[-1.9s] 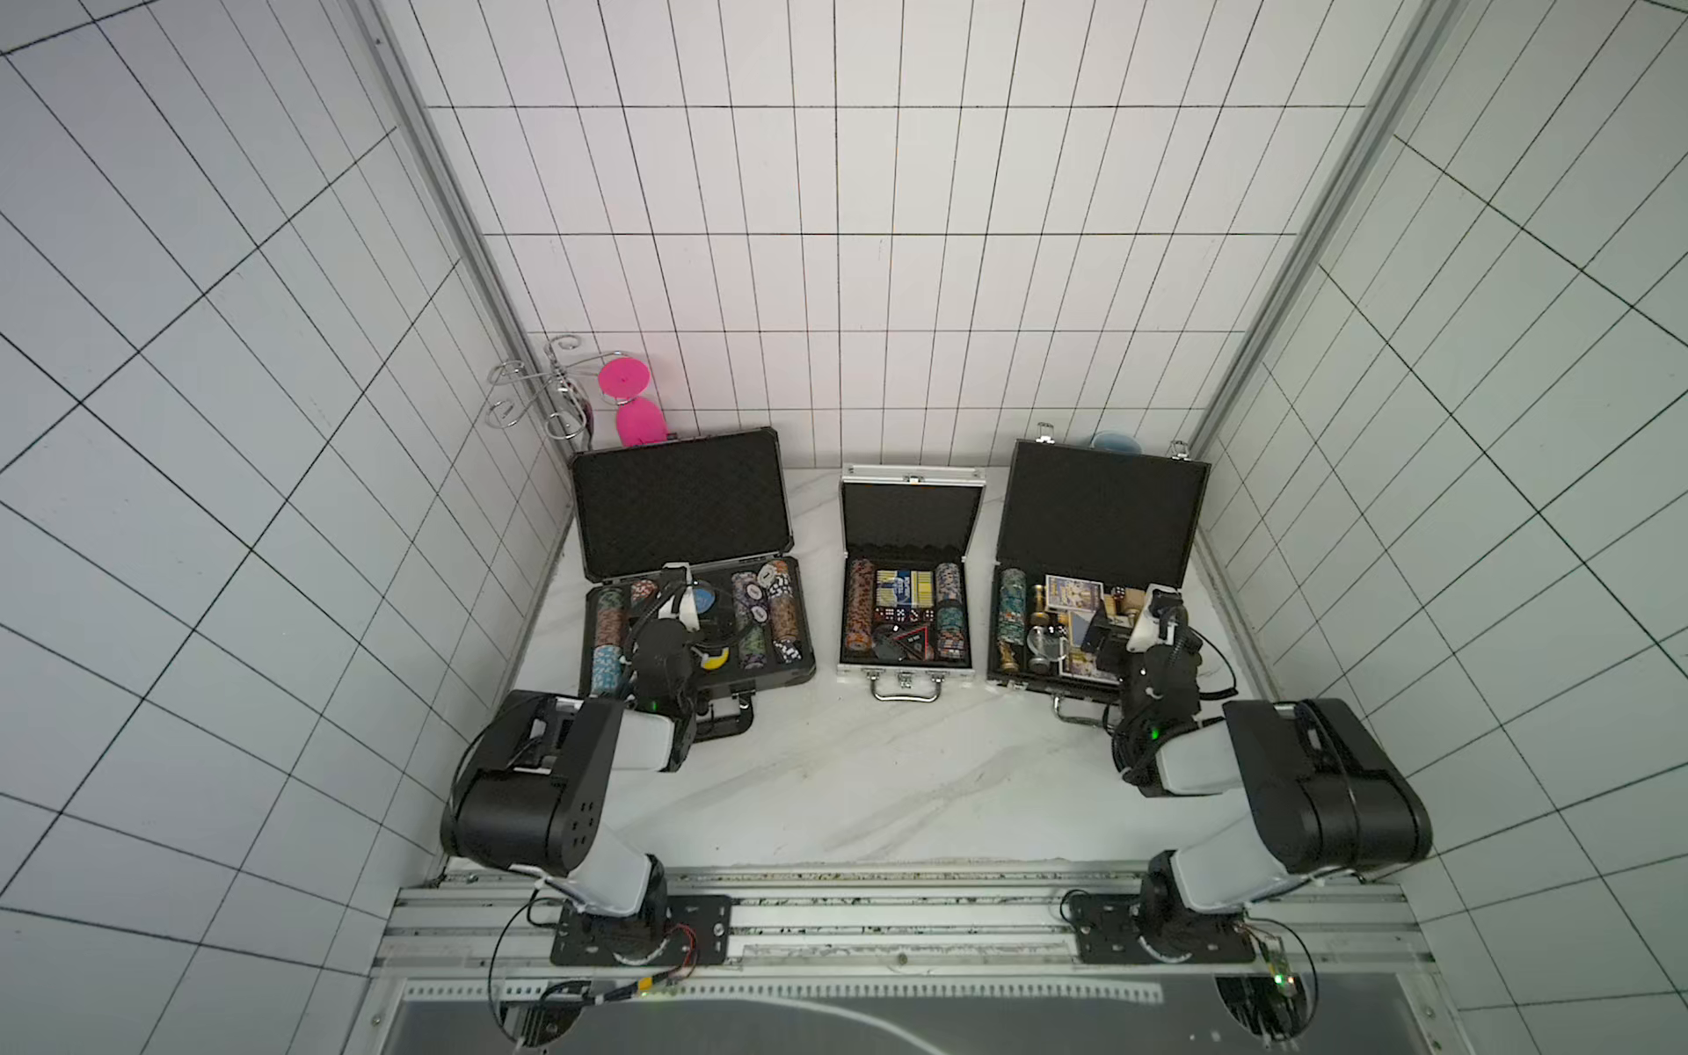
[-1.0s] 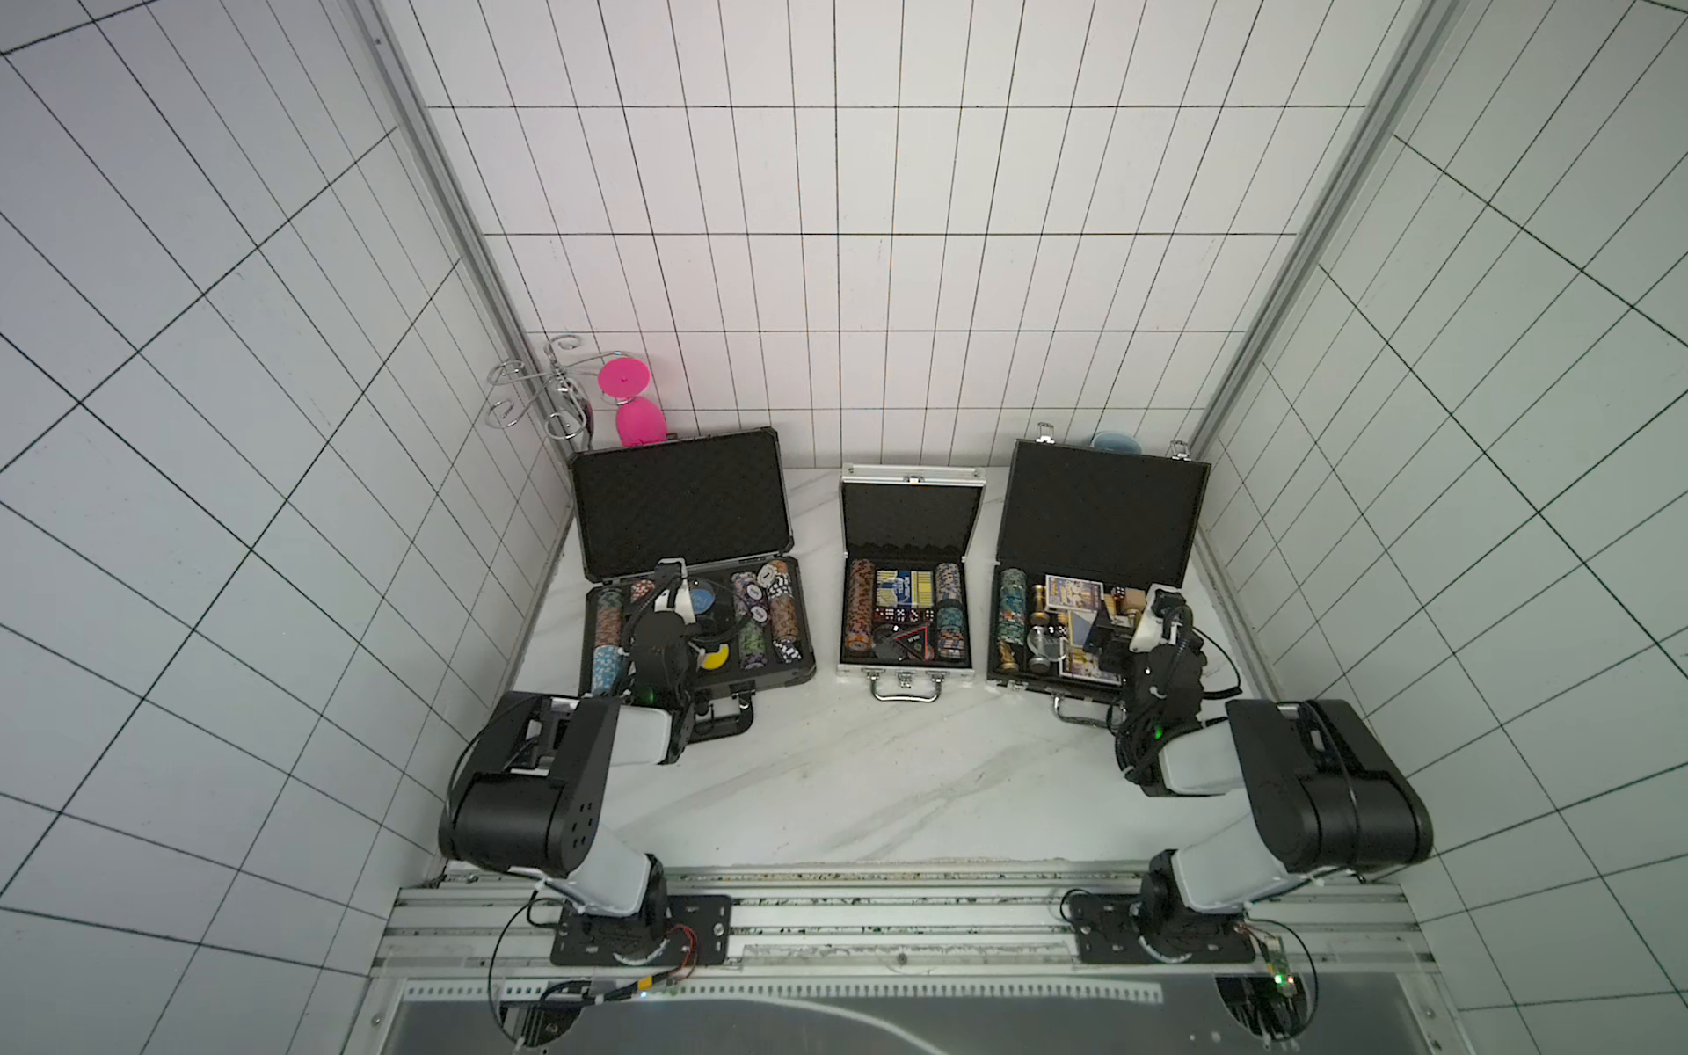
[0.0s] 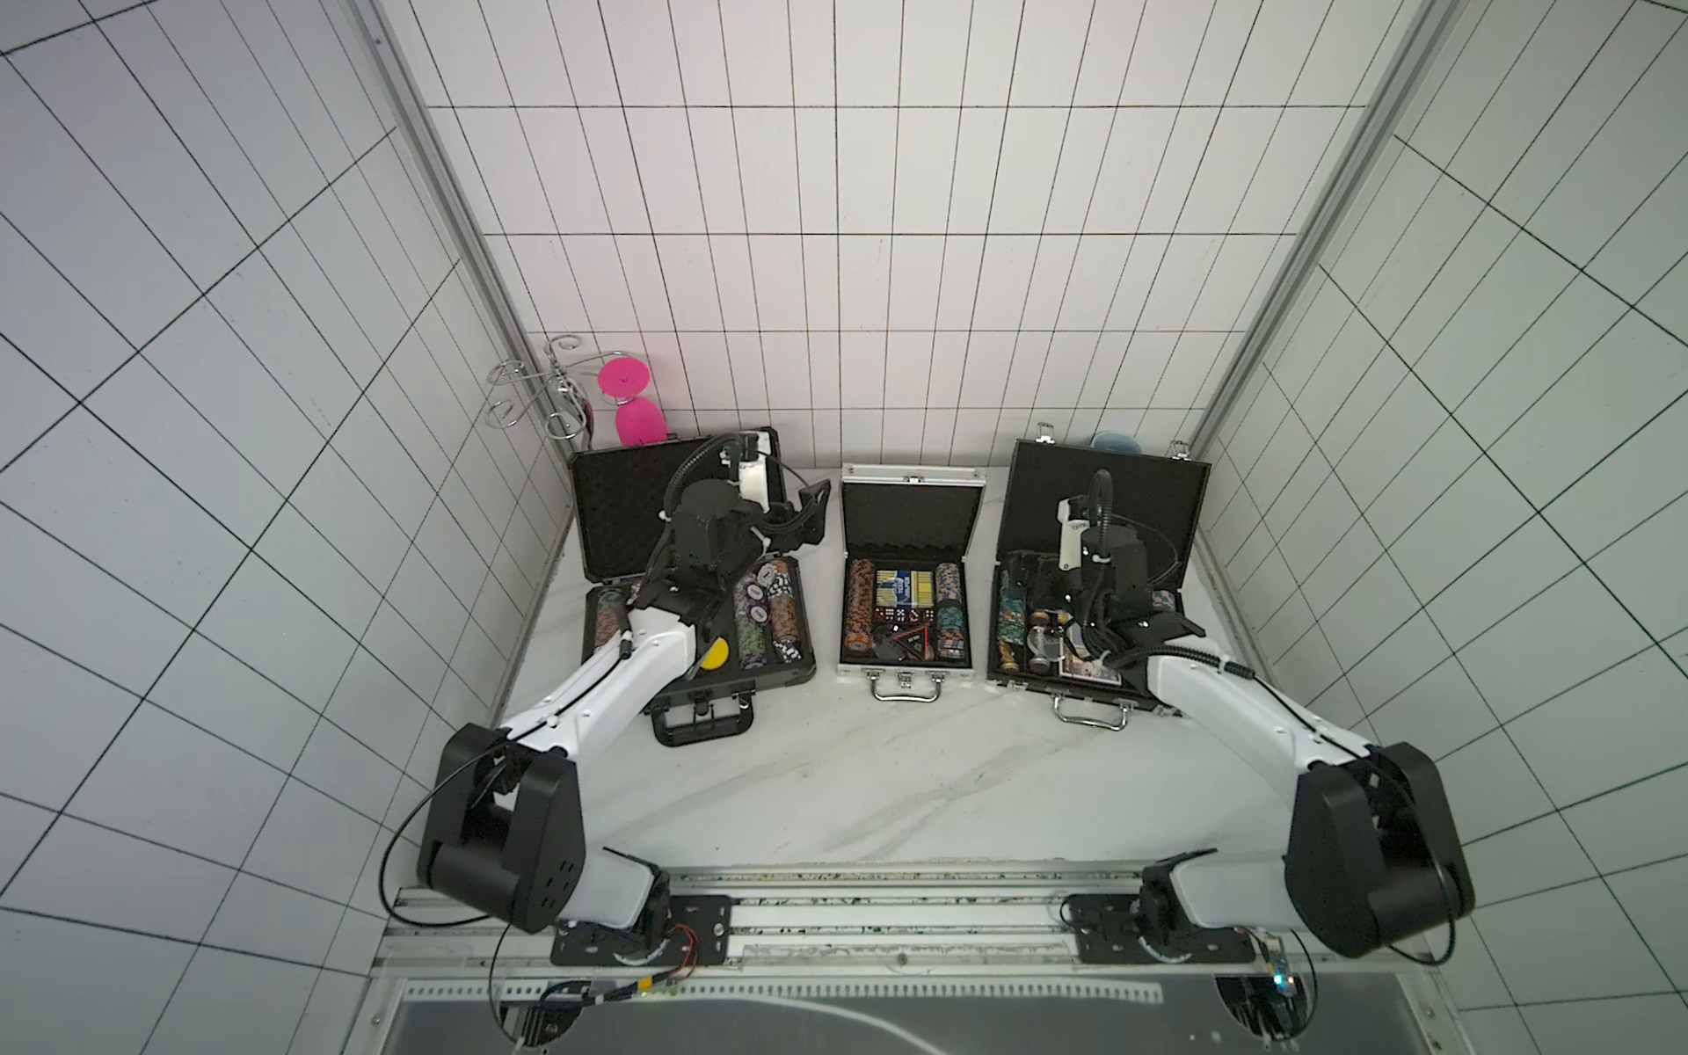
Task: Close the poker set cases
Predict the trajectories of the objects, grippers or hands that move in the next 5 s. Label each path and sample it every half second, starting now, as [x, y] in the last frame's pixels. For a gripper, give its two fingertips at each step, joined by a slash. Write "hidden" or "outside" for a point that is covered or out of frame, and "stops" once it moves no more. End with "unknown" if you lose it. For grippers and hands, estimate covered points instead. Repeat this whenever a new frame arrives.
robot's left gripper: [766, 477]/[825, 482] [833, 473]/[881, 465] [841, 483]/[880, 475] [844, 483]/[876, 477] [842, 493]/[873, 488] [841, 511]/[871, 505] [845, 535]/[876, 530] [851, 555]/[881, 549] [846, 583]/[880, 575] [832, 585]/[871, 578] [840, 591]/[876, 590]
robot's right gripper: [1010, 557]/[1067, 562] [984, 560]/[1039, 560] [982, 560]/[1037, 559] [1006, 537]/[1053, 544] [1008, 500]/[1040, 517] [981, 490]/[1008, 505] [1003, 492]/[1015, 518] [984, 545]/[995, 575] [982, 565]/[988, 593] [969, 601]/[977, 629] [981, 617]/[1002, 643]

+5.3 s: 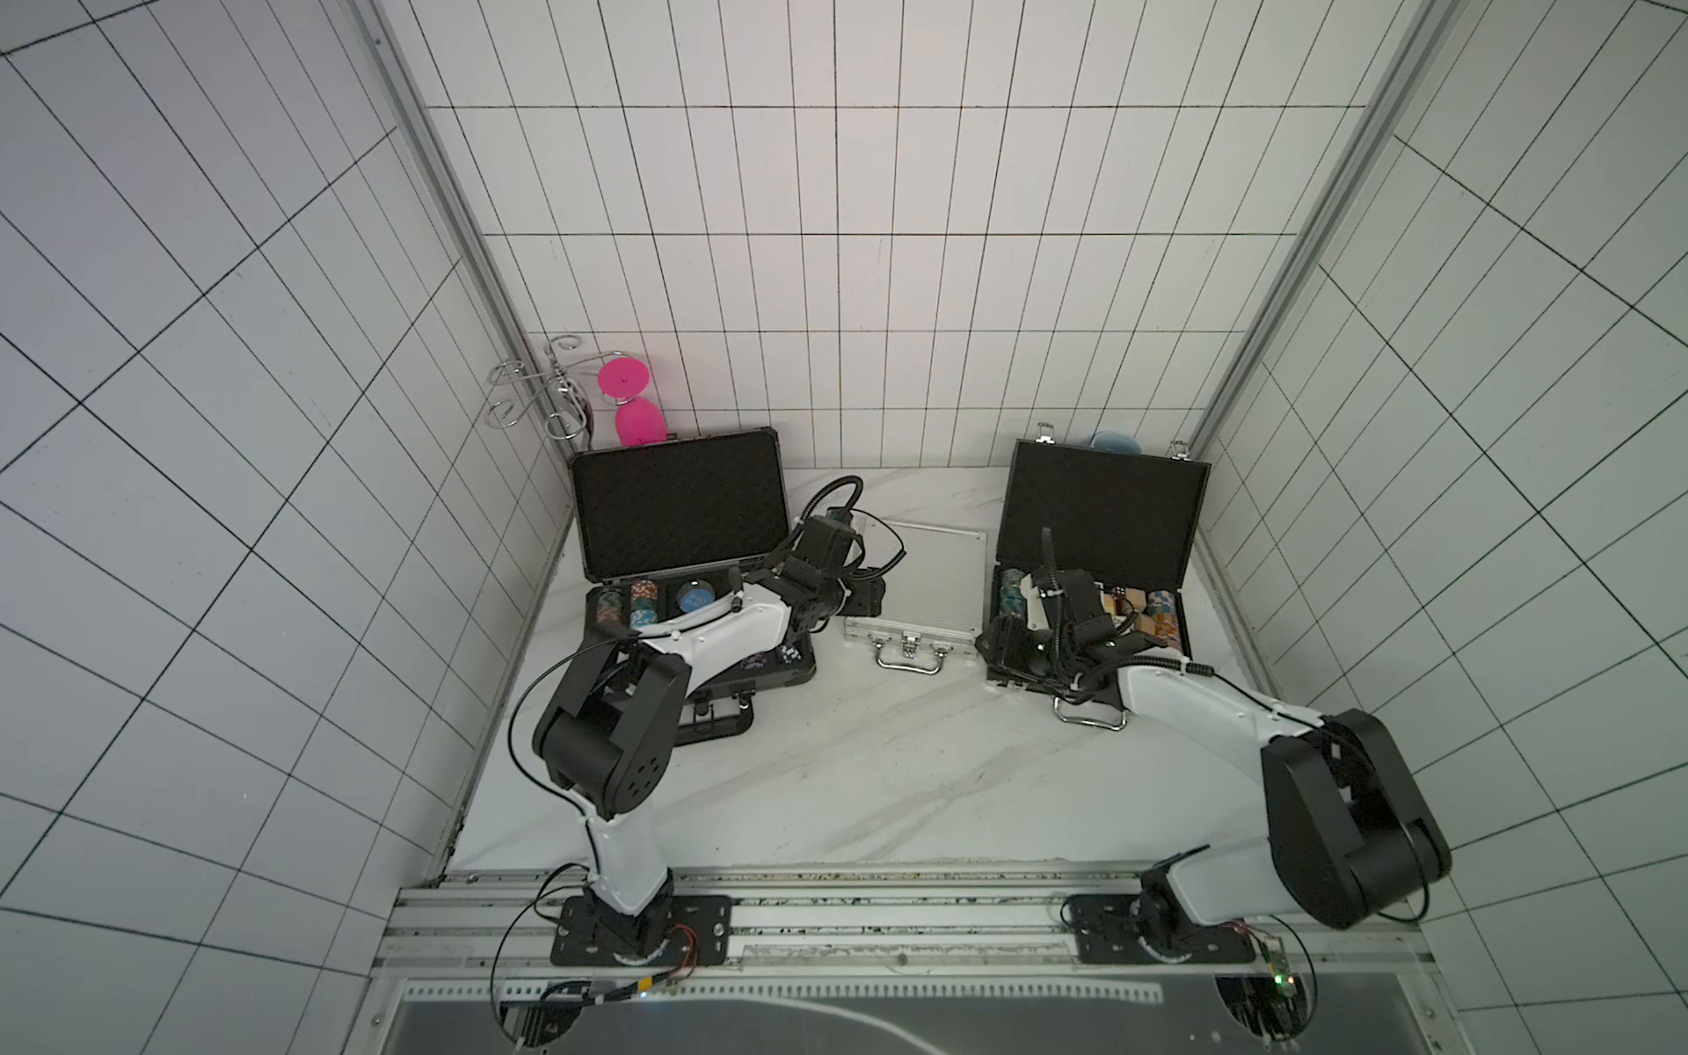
small silver poker case: [918, 588] [920, 590] [926, 593] [923, 593] [923, 591] [916, 597] [909, 603] [906, 628] [905, 651] stops
robot's left gripper: [844, 586]/[884, 587] [854, 593]/[889, 594] [856, 620]/[888, 621] [842, 595]/[885, 598] [830, 585]/[872, 589] [838, 592]/[875, 594] [845, 602]/[876, 604] [837, 651]/[870, 653] [860, 616]/[893, 624] [861, 632]/[895, 639] [833, 639]/[864, 643]
robot's right gripper: [979, 642]/[1011, 654] [973, 628]/[1008, 636] [977, 623]/[1014, 631] [968, 596]/[1002, 601] [952, 584]/[983, 584] [941, 582]/[972, 581] [939, 599]/[969, 599] [939, 650]/[969, 649] stops

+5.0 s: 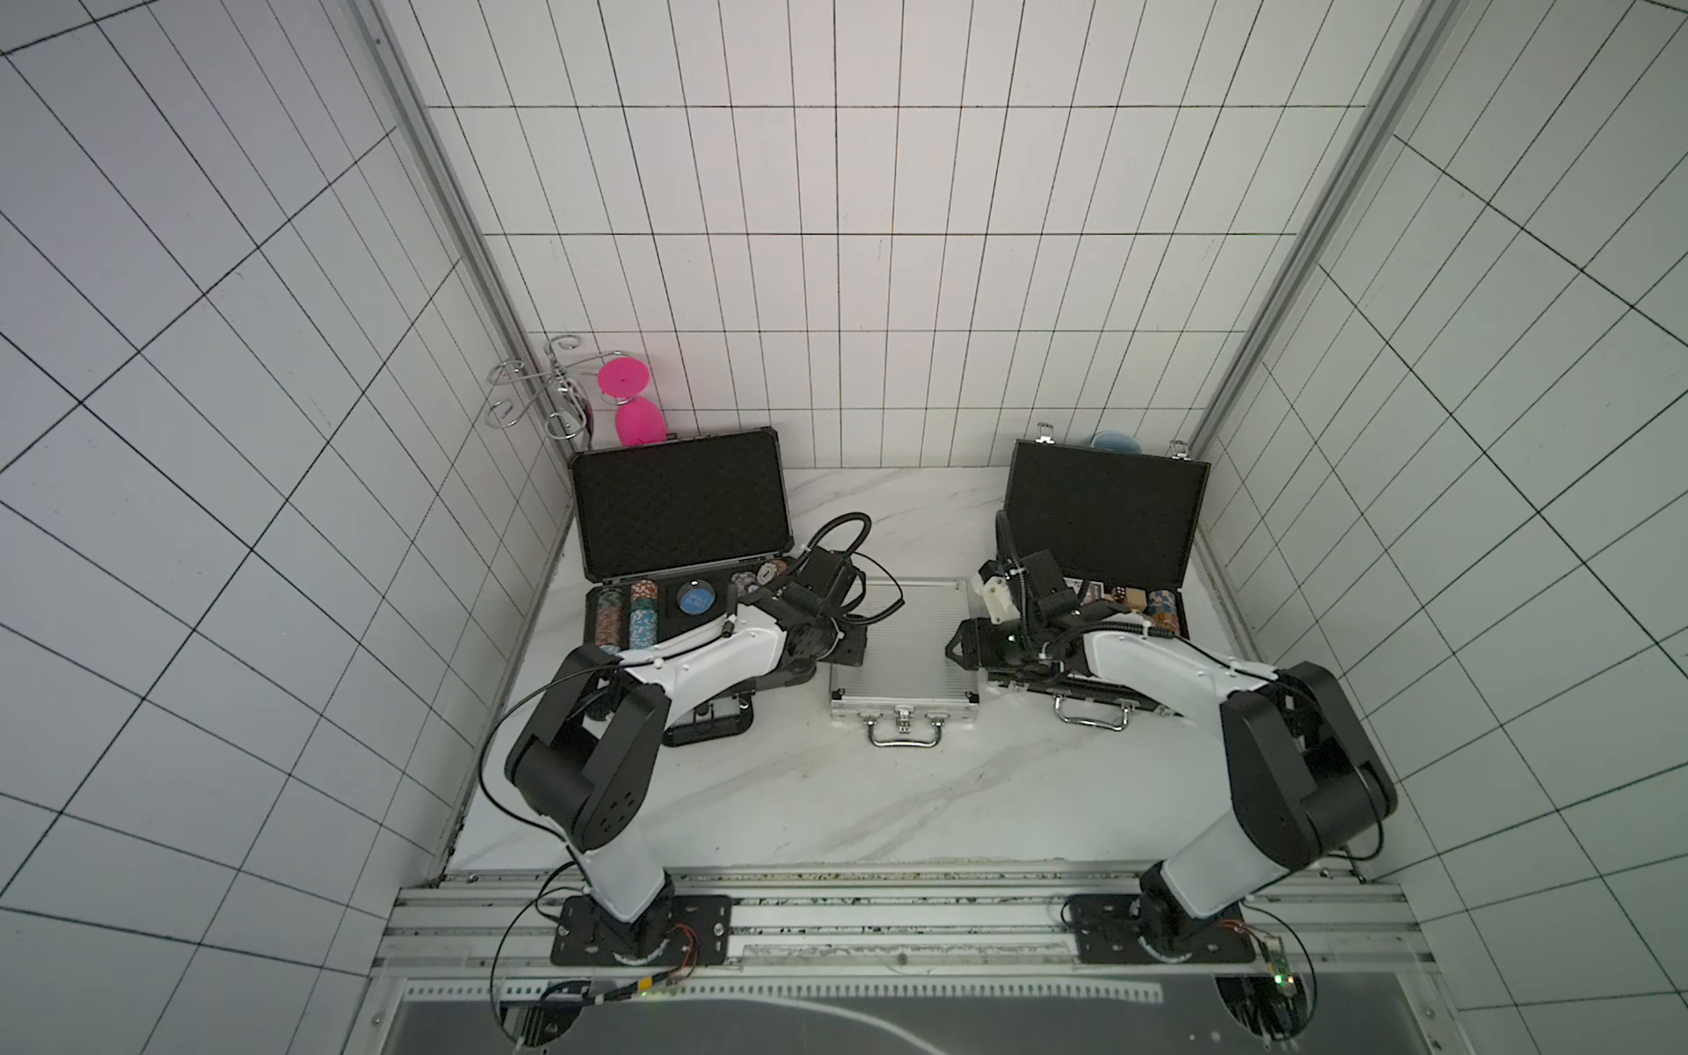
robot's left gripper: [833, 639]/[864, 643] [840, 619]/[864, 620] [839, 605]/[866, 607] [878, 627]/[891, 630] stops
robot's right gripper: [947, 653]/[977, 654] [947, 632]/[969, 635] [947, 615]/[973, 620] [953, 615]/[974, 616] [936, 675]/[947, 675] [919, 703]/[926, 705] [910, 697]/[925, 700] [896, 696]/[919, 697] [895, 695]/[919, 693] [887, 691]/[913, 688] [885, 690]/[907, 686]

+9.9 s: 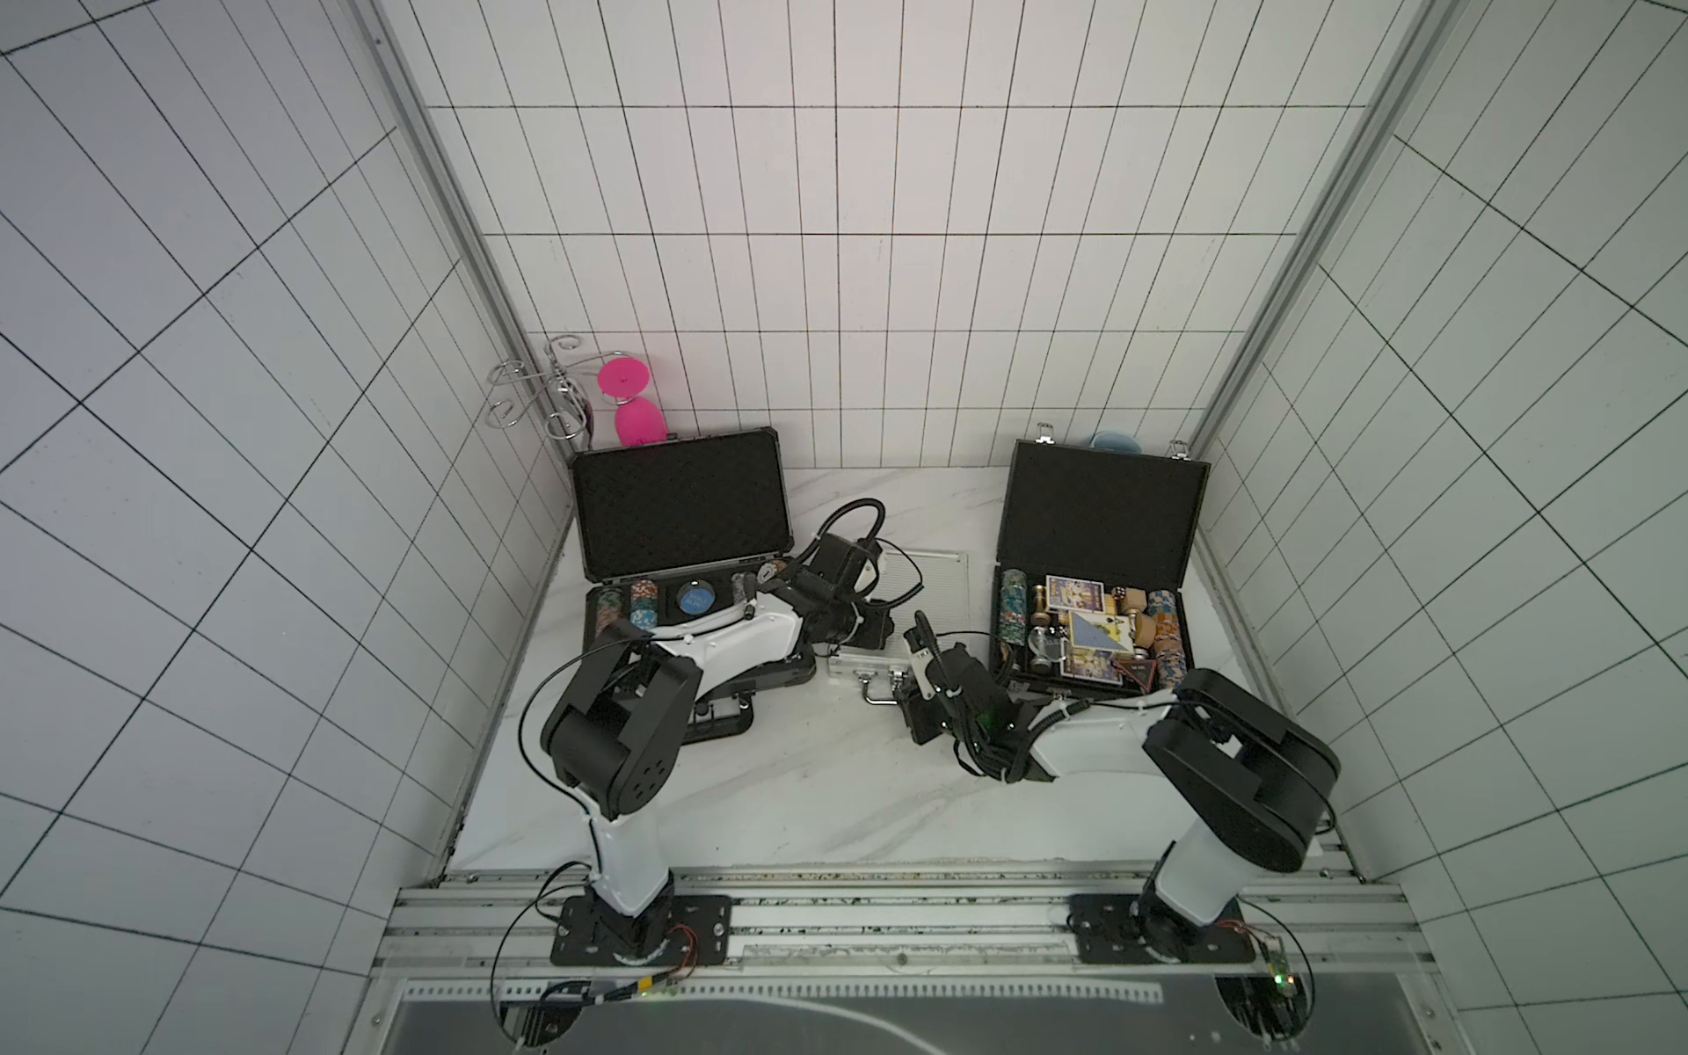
robot's left gripper: [885, 632]/[893, 633] [885, 632]/[893, 633] [884, 632]/[892, 633] [883, 631]/[891, 632] [862, 638]/[886, 642] [838, 646]/[866, 649] [841, 635]/[868, 638] [843, 634]/[869, 637] [846, 632]/[871, 635] [842, 631]/[869, 634] [852, 641]/[875, 644]
robot's right gripper: [894, 695]/[913, 686] [892, 690]/[910, 681] [889, 691]/[898, 685] [875, 690]/[877, 688] [892, 697]/[902, 692] [910, 681]/[924, 680] [912, 700]/[931, 702] [907, 693]/[926, 699] [914, 693]/[919, 696] [922, 696]/[927, 699] [923, 704]/[928, 706]

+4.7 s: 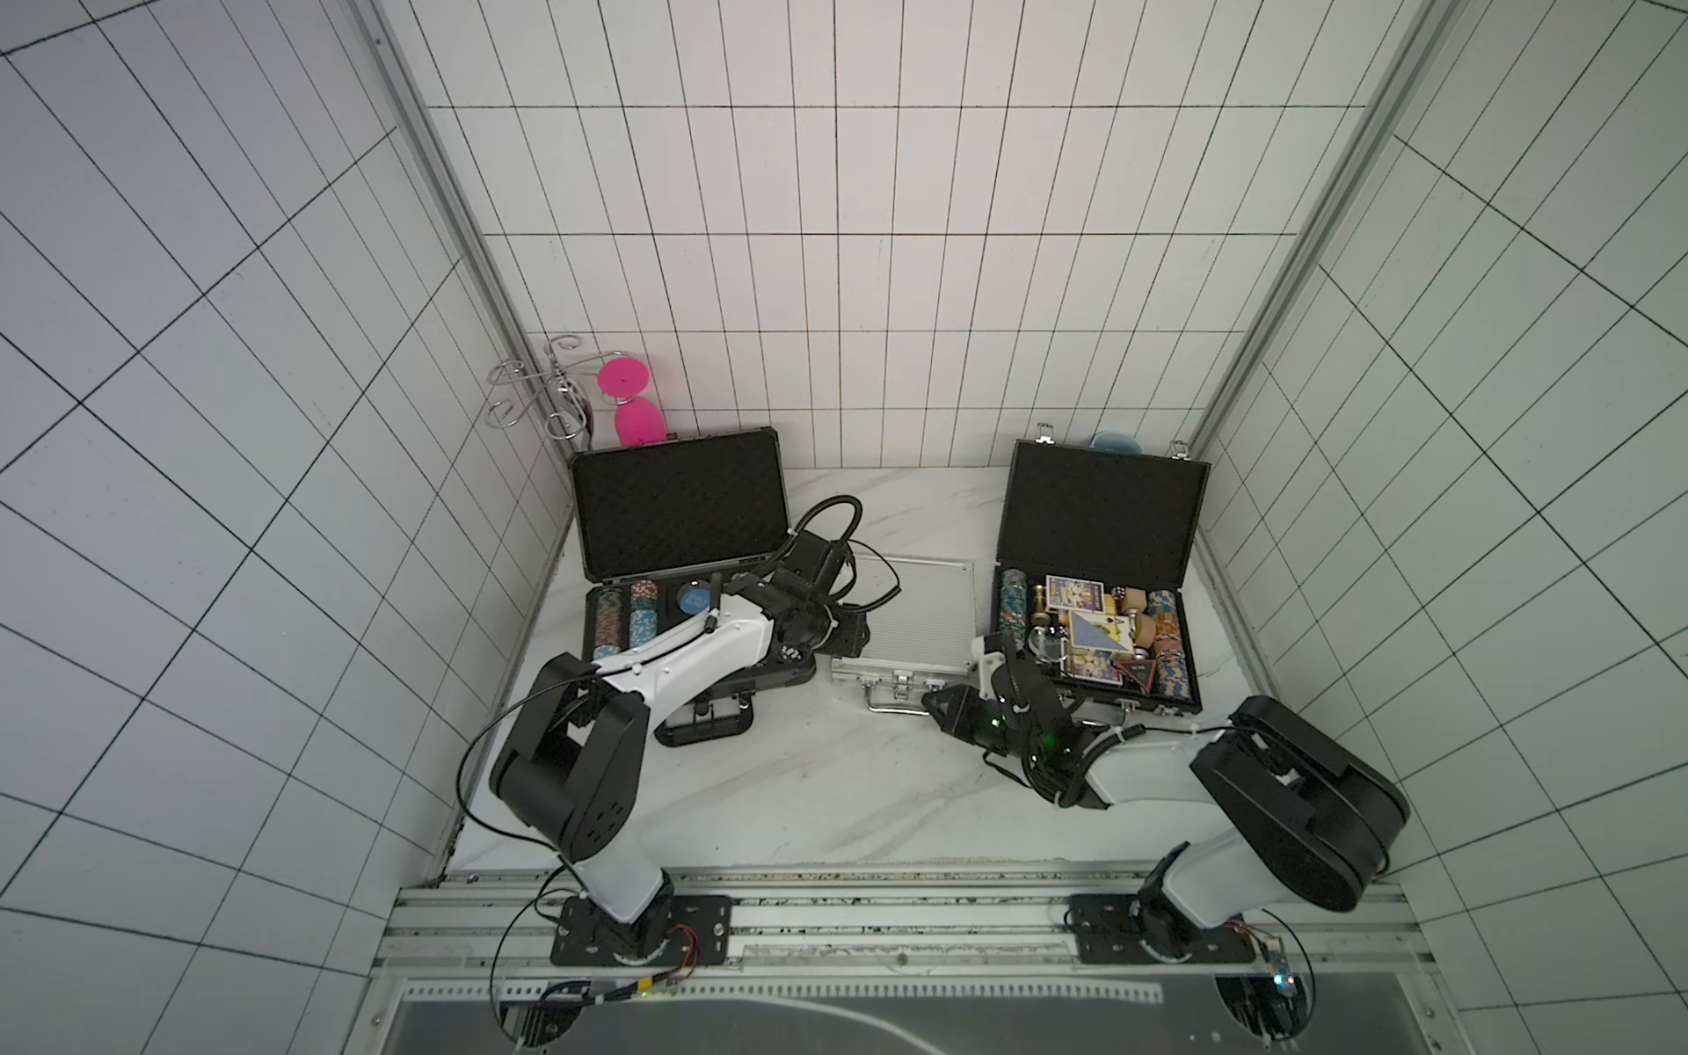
robot's left gripper: [841, 634]/[868, 637] [858, 646]/[879, 649] [864, 640]/[882, 642] stops
robot's right gripper: [922, 699]/[928, 702] [921, 706]/[929, 710] [922, 702]/[940, 706] [907, 693]/[926, 695] [892, 700]/[913, 701] [887, 695]/[905, 696] [897, 692]/[906, 695] [893, 678]/[902, 680] [922, 688]/[940, 693] [926, 711]/[945, 719] [918, 705]/[931, 711]

